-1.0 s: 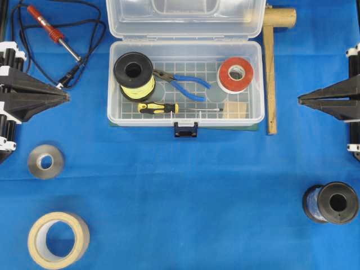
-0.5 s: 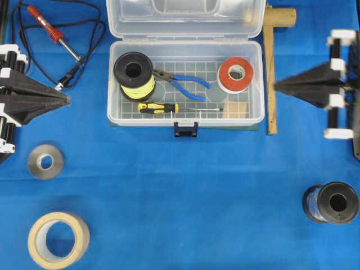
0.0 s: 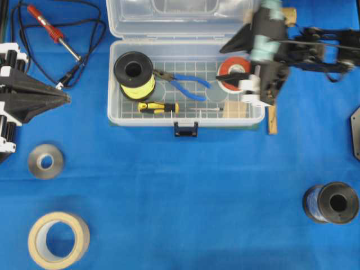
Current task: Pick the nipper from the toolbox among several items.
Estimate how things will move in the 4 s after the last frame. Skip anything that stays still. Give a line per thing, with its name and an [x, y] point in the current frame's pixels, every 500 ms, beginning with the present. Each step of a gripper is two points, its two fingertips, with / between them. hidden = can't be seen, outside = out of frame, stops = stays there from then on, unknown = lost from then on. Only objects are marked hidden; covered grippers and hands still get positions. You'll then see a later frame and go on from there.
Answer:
blue-handled nipper pliers: [179, 84] [179, 84] [177, 110] [174, 136] [172, 162] [182, 183] stops
robot's right gripper: [216, 80]/[224, 49] [187, 82]/[194, 57] [187, 78]/[189, 70] [189, 59]/[192, 50] [186, 155]/[186, 145] [190, 183]/[191, 175] [190, 194]/[191, 159] [229, 167]/[227, 127] [290, 145]/[285, 106]

